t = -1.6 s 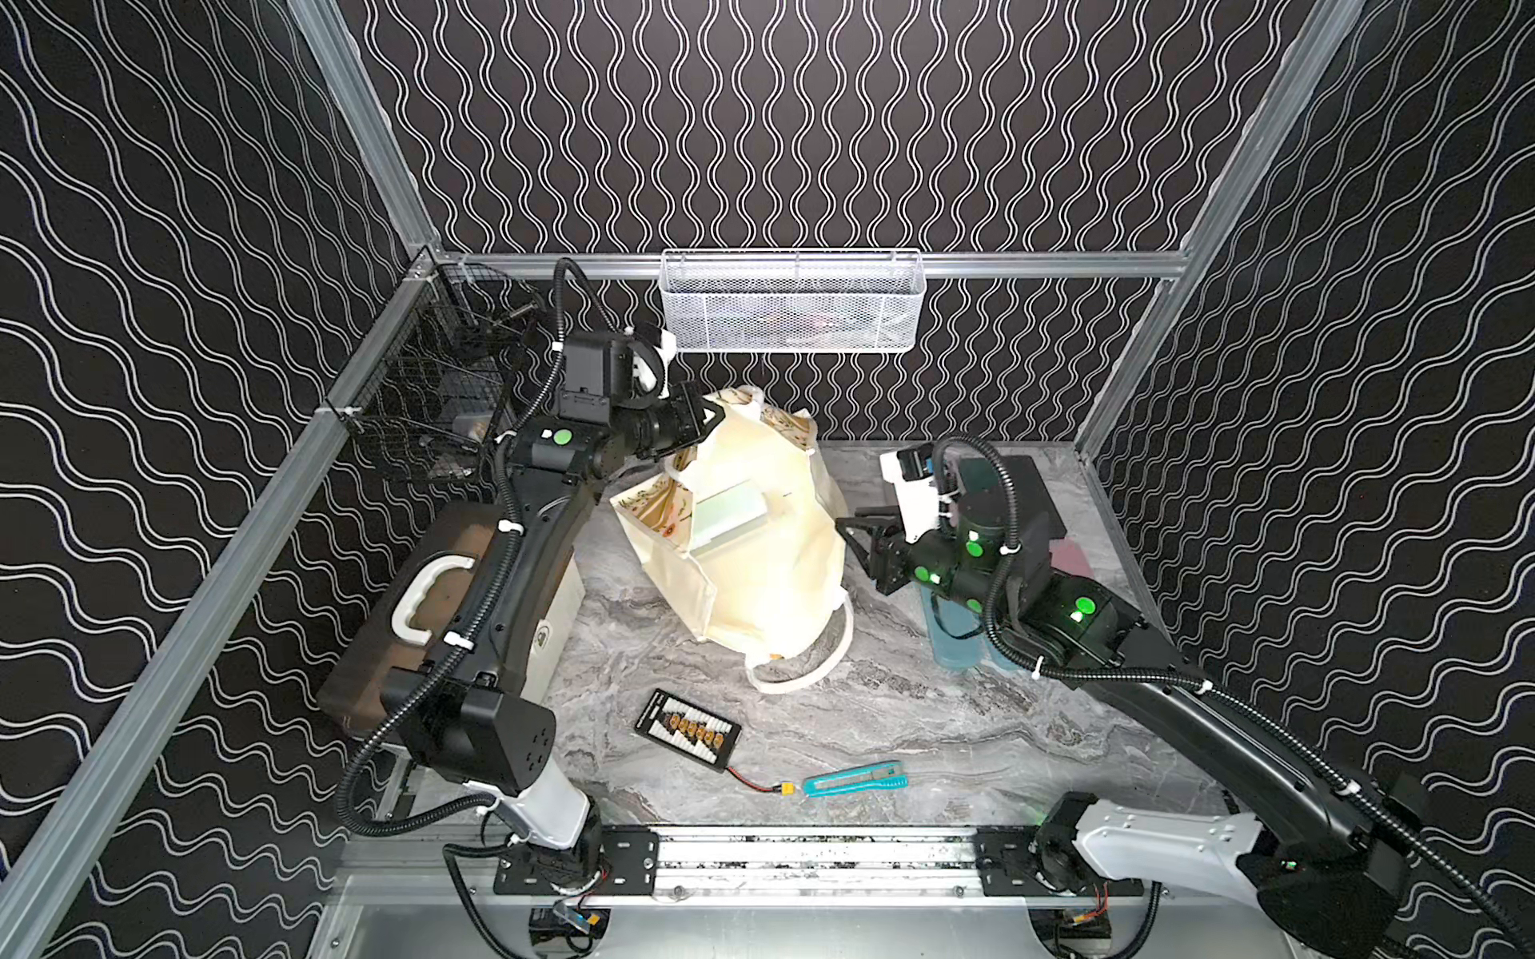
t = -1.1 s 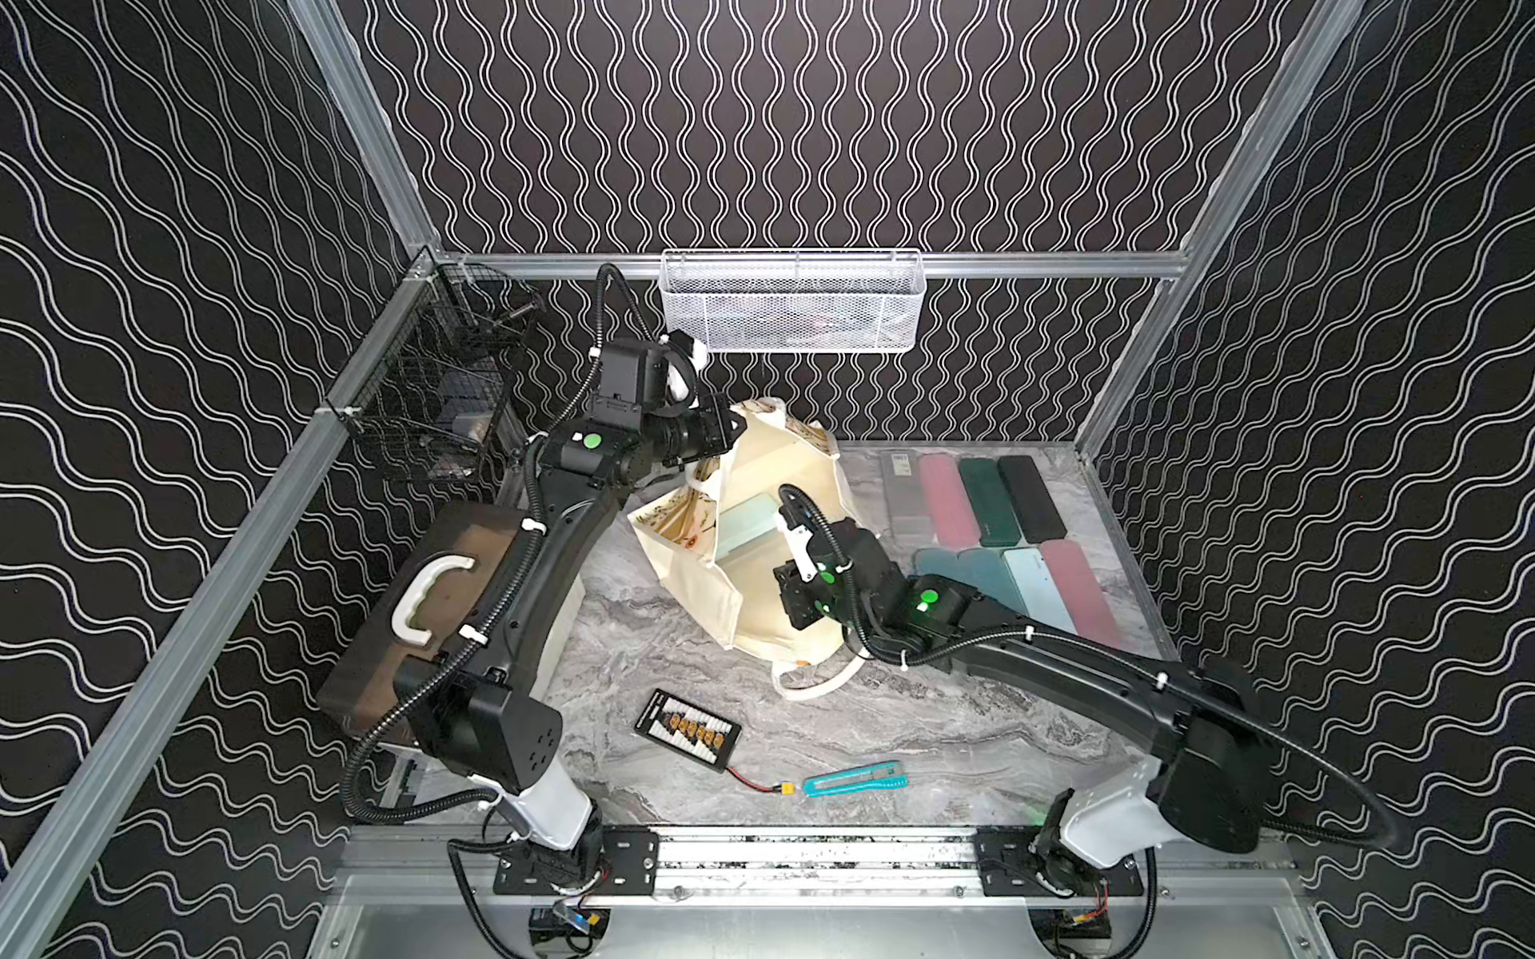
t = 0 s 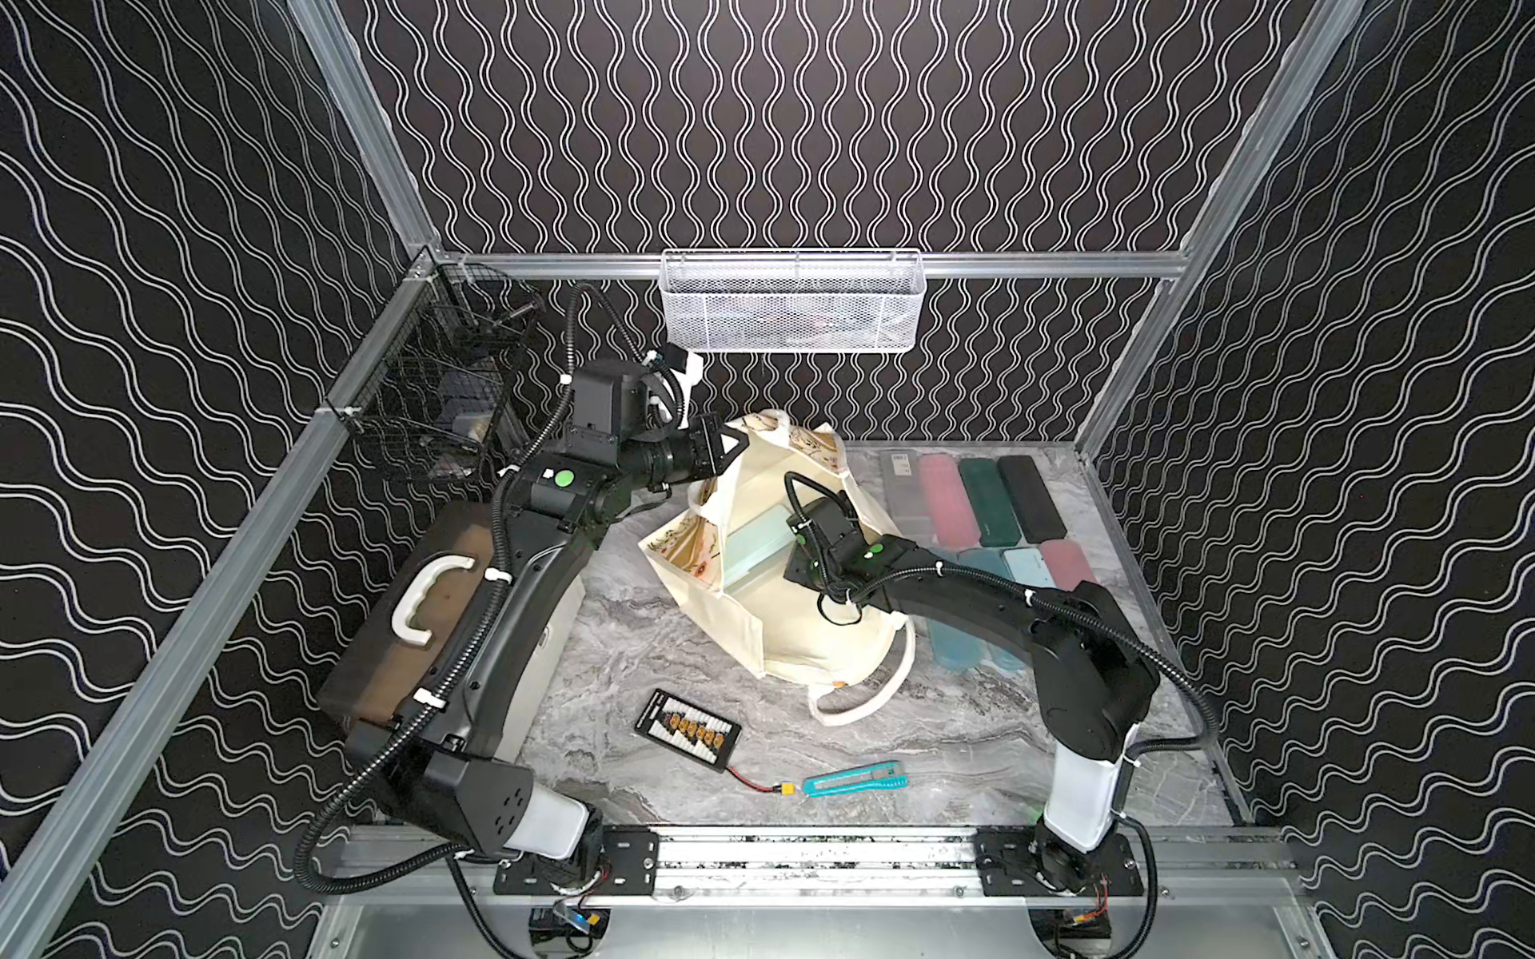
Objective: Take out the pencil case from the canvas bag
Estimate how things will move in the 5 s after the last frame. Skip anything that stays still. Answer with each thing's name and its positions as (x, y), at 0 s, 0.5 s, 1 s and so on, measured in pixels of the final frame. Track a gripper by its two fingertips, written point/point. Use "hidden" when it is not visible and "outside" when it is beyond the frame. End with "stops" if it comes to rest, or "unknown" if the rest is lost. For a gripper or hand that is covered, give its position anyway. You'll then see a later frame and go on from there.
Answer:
cream canvas bag: (777, 554) (786, 549) (794, 544) (798, 538) (808, 537) (808, 544) (789, 549) (751, 547) (735, 524) (719, 508) (704, 499)
translucent pencil case: hidden hidden hidden hidden hidden (801, 547) (803, 542) (803, 535) (830, 517) (894, 524) (917, 572)
light blue pencil case: (763, 539) (768, 533) (772, 527) (774, 523) (780, 530) (767, 547) (758, 542) (736, 537) (721, 521) (692, 515) (667, 514)
robot's left gripper: (747, 440)/(749, 440) (751, 444)/(753, 444) (762, 438)/(763, 438) (764, 434)/(766, 434) (762, 434)/(764, 433) (754, 440)/(756, 440) (748, 441)/(750, 441) (740, 437)/(742, 437) (710, 422)/(712, 421) (672, 404)/(675, 404) (635, 388)/(637, 388)
robot's right gripper: (793, 558)/(819, 568) (799, 546)/(824, 562) (794, 529)/(816, 547) (798, 522)/(810, 533) (813, 519)/(823, 527) (806, 526)/(820, 529) (811, 527)/(828, 526) (810, 524)/(826, 520) (834, 511)/(849, 505) (915, 508)/(932, 504) (917, 549)/(933, 548)

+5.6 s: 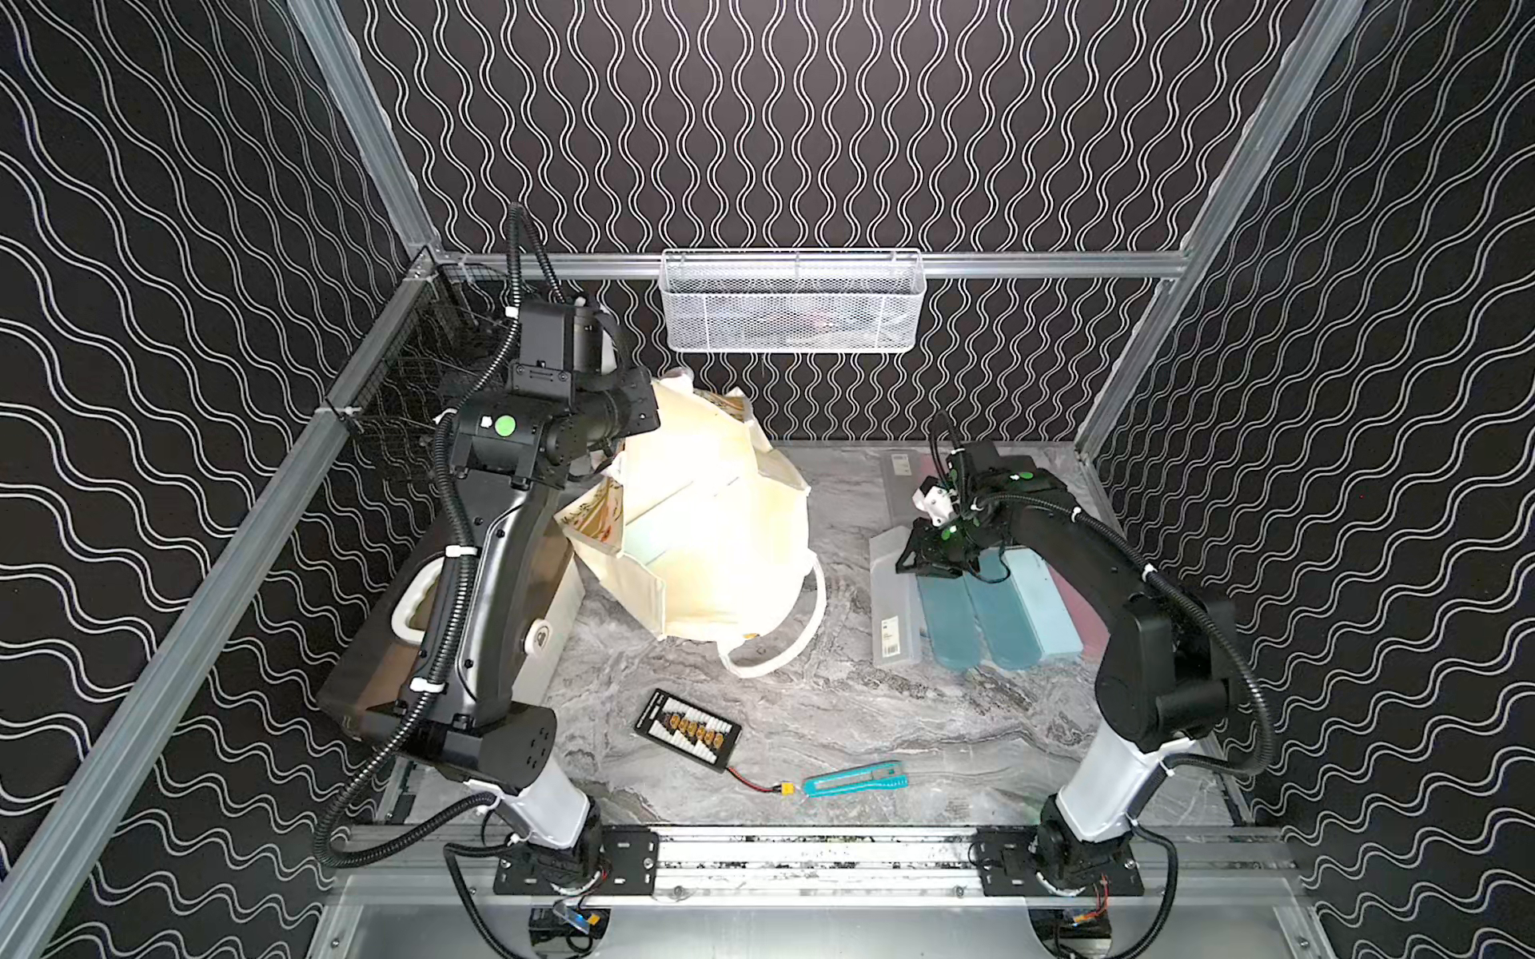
cream canvas bag: (696, 515) (698, 518) (701, 524) (708, 530) (730, 540) (743, 544) (752, 545) (760, 551) (782, 544) (789, 530) (794, 527)
light blue pencil case: (657, 532) (663, 530) (670, 530) (681, 534) (717, 540) (748, 544) (757, 545) (751, 551) (765, 547) (772, 530) (775, 527)
robot's left gripper: (639, 399)/(642, 398) (647, 400)/(649, 400) (648, 403)/(651, 403) (658, 413)/(661, 413) (725, 432)/(727, 432) (745, 437)/(747, 436) (745, 432)/(747, 432) (738, 437)/(740, 437) (750, 433)/(753, 433) stops
robot's right gripper: (898, 568)/(911, 572) (892, 577)/(903, 580) (897, 578)/(921, 583) (899, 560)/(927, 558) (833, 532)/(858, 518) (773, 588)/(788, 575) (765, 592)/(783, 584) (775, 565)/(808, 572) (788, 541)/(820, 563) (786, 512)/(811, 536) (785, 504)/(805, 525)

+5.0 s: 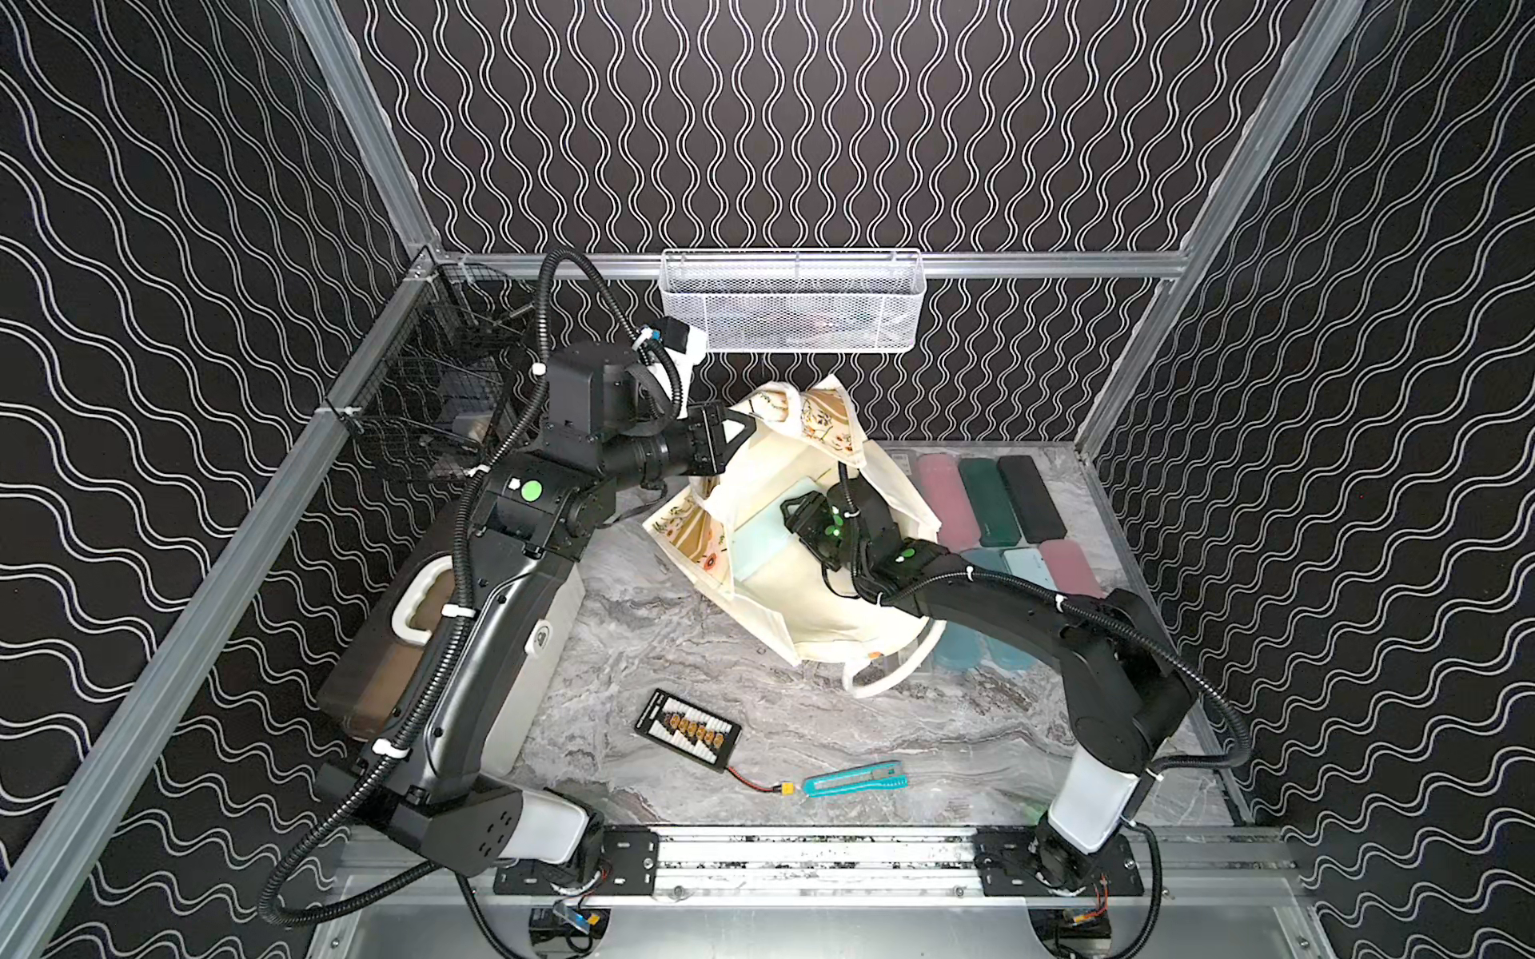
cream canvas bag: (794, 527) (798, 525) (802, 529) (812, 537) (801, 537) (764, 535) (737, 535) (710, 504) (678, 500) (670, 496) (667, 490)
light blue pencil case: (775, 527) (773, 515) (776, 525) (782, 537) (787, 536) (802, 528) (817, 522) (874, 520) (899, 551) (866, 574) (822, 593)
robot's left gripper: (753, 423)/(755, 423) (756, 424)/(758, 424) (755, 426)/(758, 426) (756, 425)/(758, 425) (755, 424)/(757, 424) (750, 421)/(752, 421) (729, 428)/(732, 428) (657, 408)/(660, 407) (603, 381)/(606, 380) (580, 381)/(583, 381) (585, 372)/(588, 371)
robot's right gripper: (785, 504)/(805, 525) (791, 494)/(805, 510) (798, 506)/(807, 516) (803, 512)/(815, 518) (795, 512)/(809, 510) (802, 504)/(817, 498) (818, 497)/(833, 488) (880, 497)/(896, 489) (902, 518)/(918, 515) (860, 544)/(873, 545) (820, 554)/(831, 559)

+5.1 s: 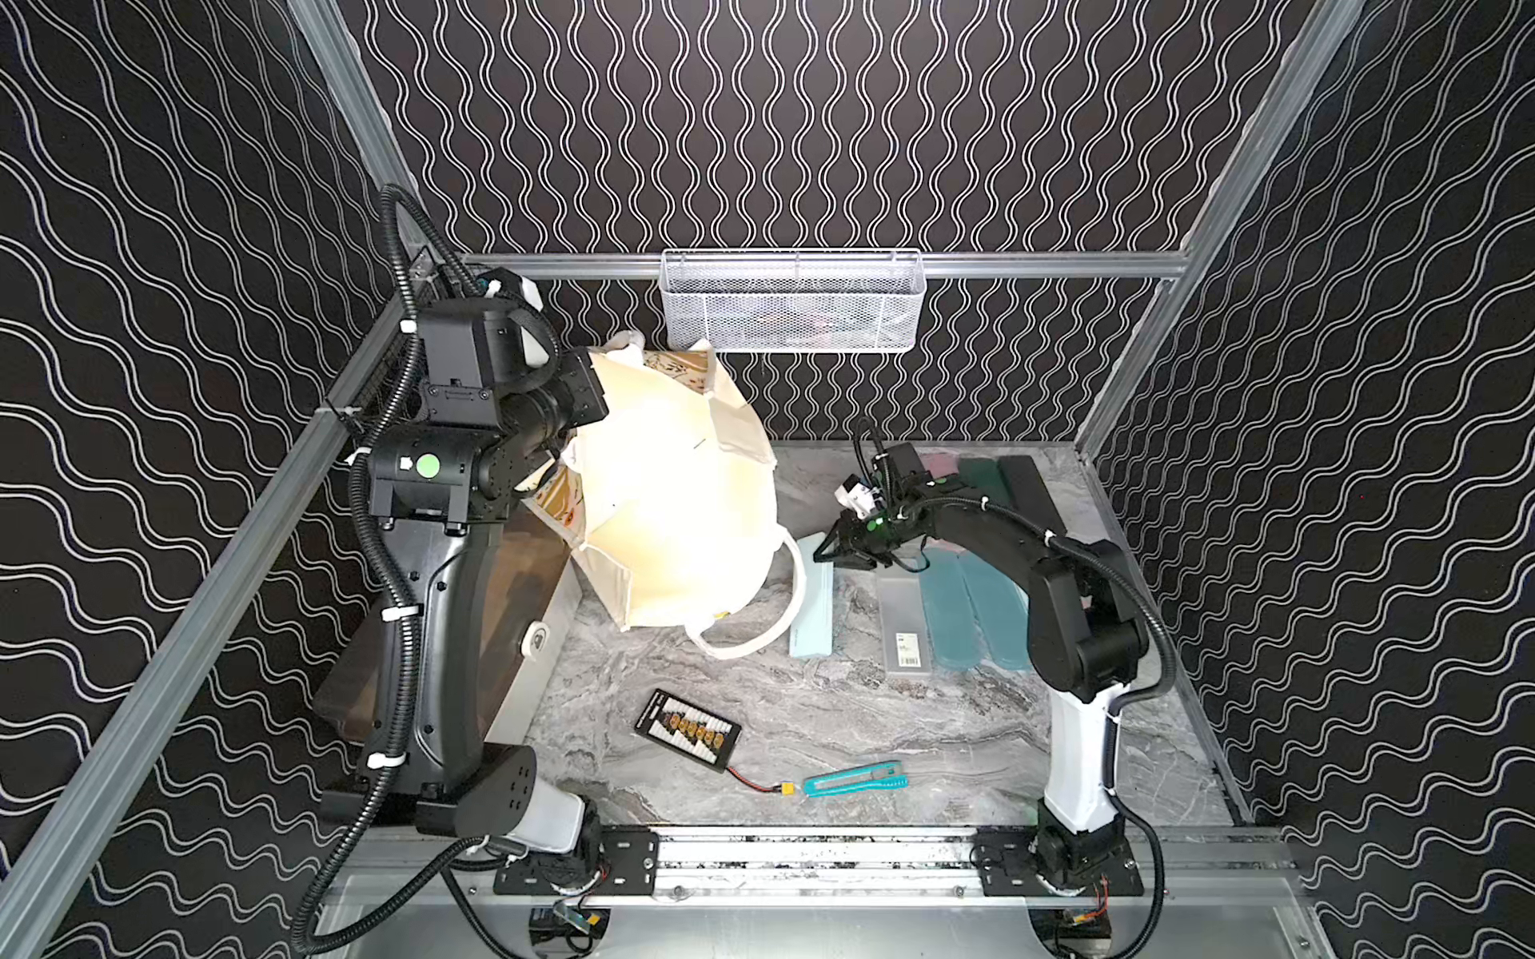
cream canvas bag: (667, 489) (669, 489) (669, 479) (662, 465) (654, 459) (653, 460) (661, 470) (695, 507) (717, 537) stops
light blue pencil case: (813, 597) (811, 608) (814, 611) (815, 611) (815, 614) (814, 611) (821, 593) (858, 539) (878, 494) (868, 494) (873, 506)
robot's left gripper: (587, 372)/(590, 371) (600, 371)/(602, 370) (615, 360)/(617, 360) (622, 333)/(624, 332) (602, 327)/(604, 326) (603, 329)/(606, 328) (612, 344)/(615, 343) (661, 383)/(663, 382) (691, 429)/(693, 428) stops
robot's right gripper: (814, 558)/(825, 563) (808, 571)/(821, 579) (825, 556)/(852, 563) (799, 614)/(847, 607) (788, 630)/(840, 616) (794, 632)/(831, 622) (799, 605)/(837, 598) (858, 548)/(896, 547) (862, 506)/(896, 505) stops

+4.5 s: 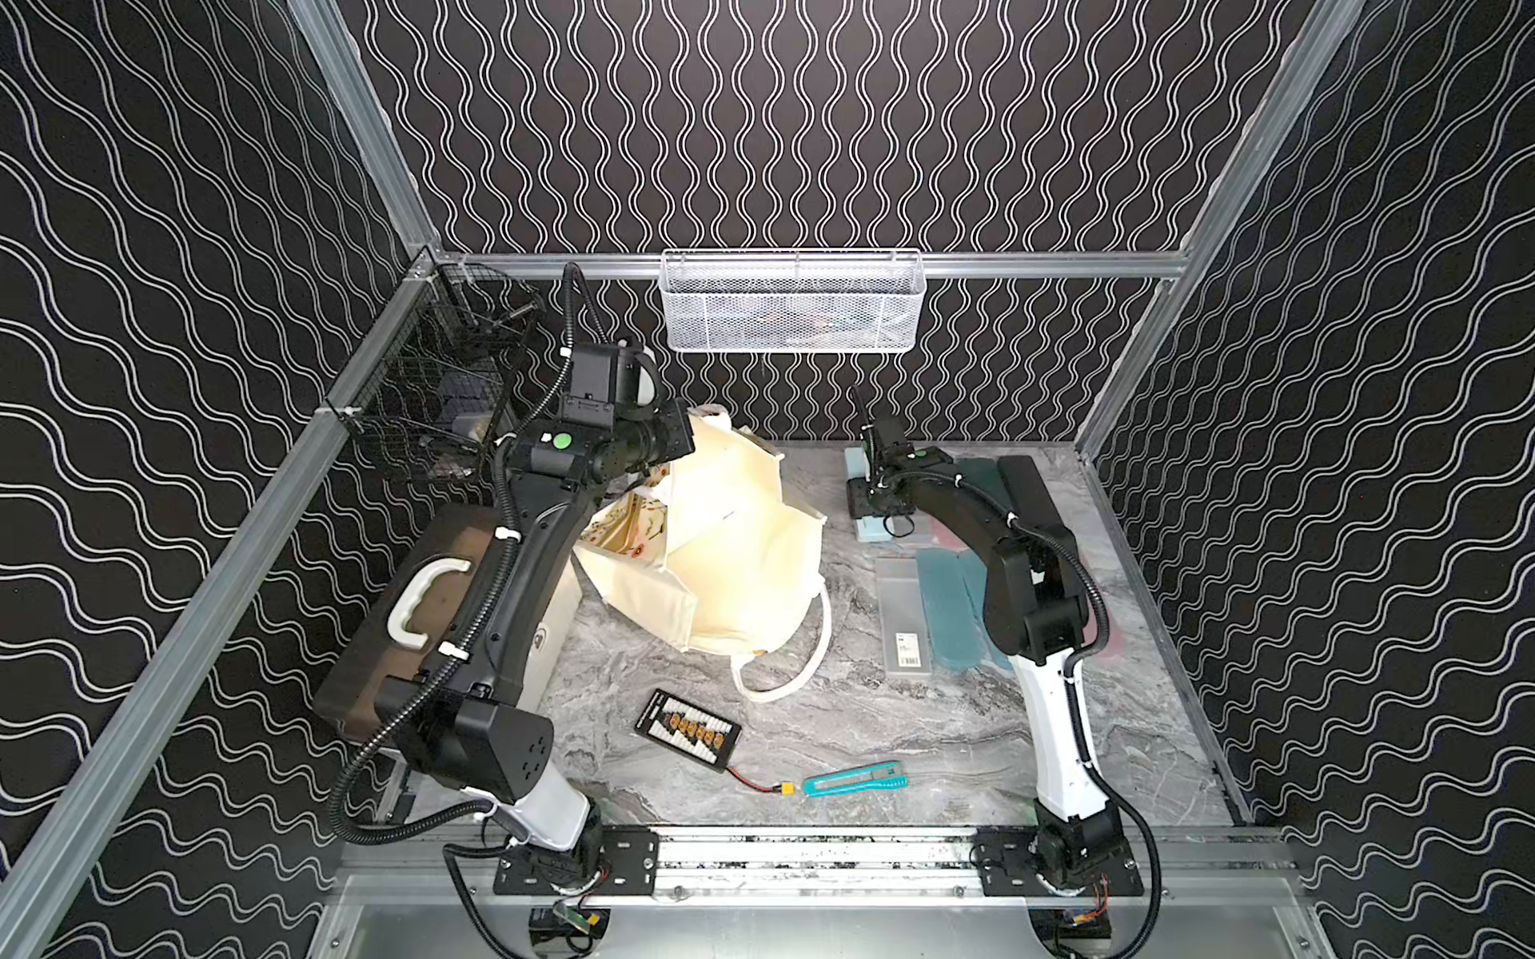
cream canvas bag: (710, 539) (710, 539) (717, 506) (760, 472) (762, 480) (780, 484) (787, 482) (793, 473) (789, 468) (743, 463) (739, 472)
robot's left gripper: (686, 430)/(688, 429) (685, 430)/(687, 429) (687, 393)/(689, 392) (712, 360)/(715, 358) (725, 361)/(727, 359) (746, 363)/(749, 361) (752, 364)/(755, 362) (725, 375)/(728, 374) (695, 435)/(698, 435) (651, 434)/(653, 433) (658, 435)/(661, 435)
robot's right gripper: (853, 505)/(886, 502) (853, 504)/(895, 499) (881, 481)/(927, 485) (919, 496)/(963, 510) (894, 523)/(921, 551) (863, 535)/(879, 563) (871, 545)/(872, 547) (893, 500)/(893, 501) (859, 469)/(861, 470) (813, 451)/(815, 451) (799, 439)/(800, 439)

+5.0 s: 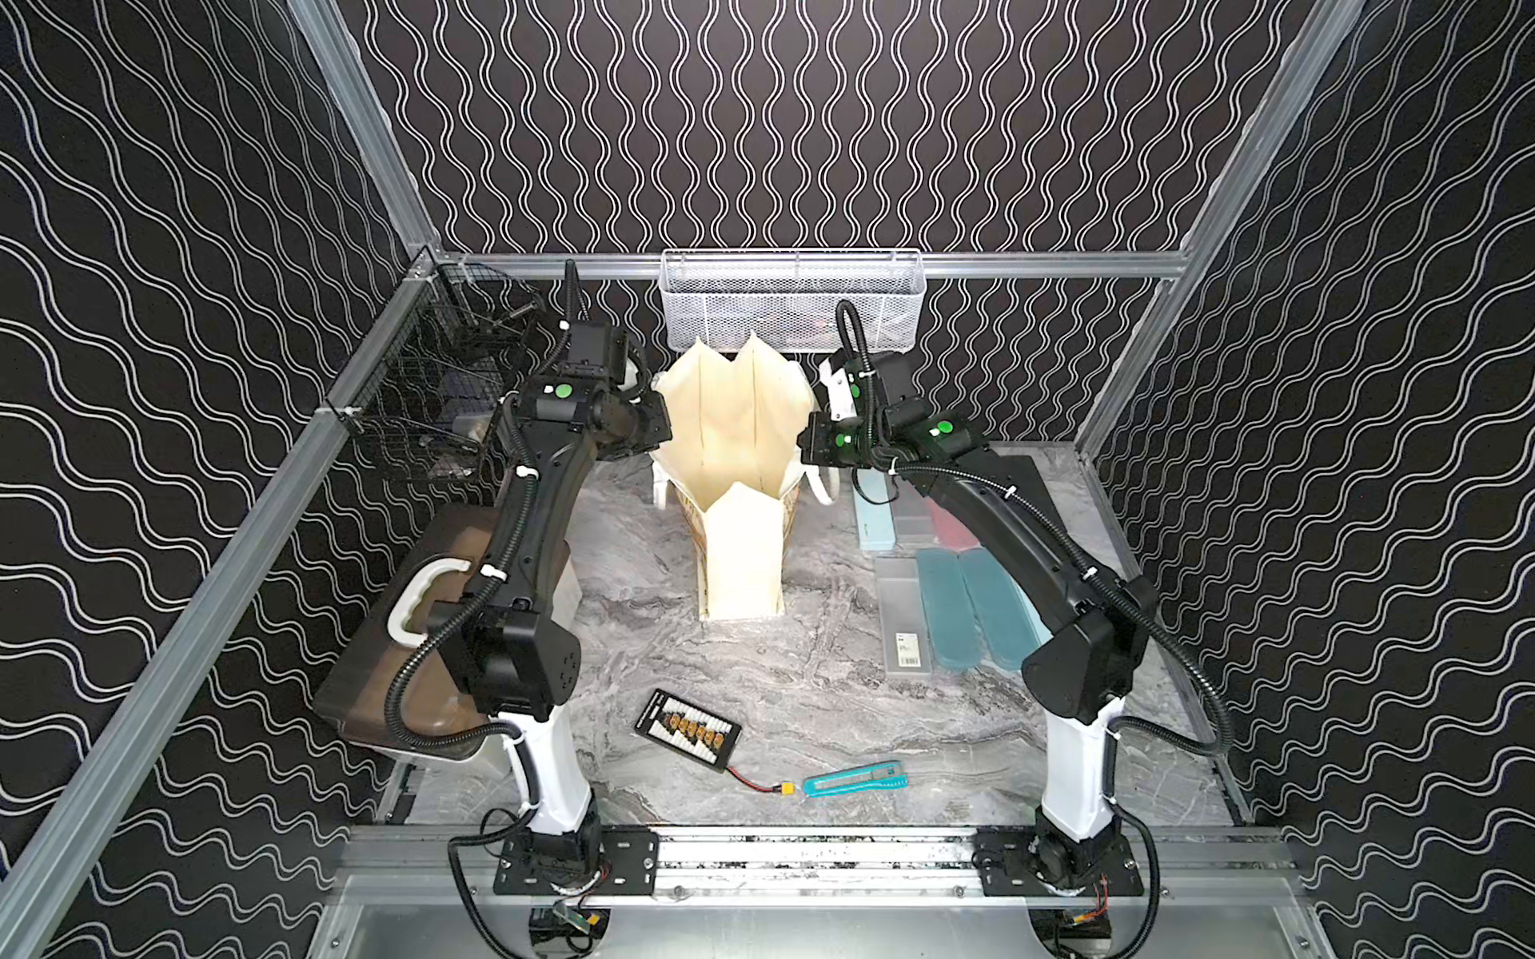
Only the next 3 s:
robot's left gripper: (658, 435)/(661, 435) (633, 435)/(683, 415) (590, 497)/(650, 485) (604, 565)/(662, 559) (617, 568)/(672, 573) (627, 580)/(679, 588) (610, 584)/(665, 588)
robot's right gripper: (799, 439)/(800, 439) (786, 426)/(824, 428) (869, 489)/(930, 483) (960, 561)/(1024, 565) (981, 577)/(1041, 588) stops

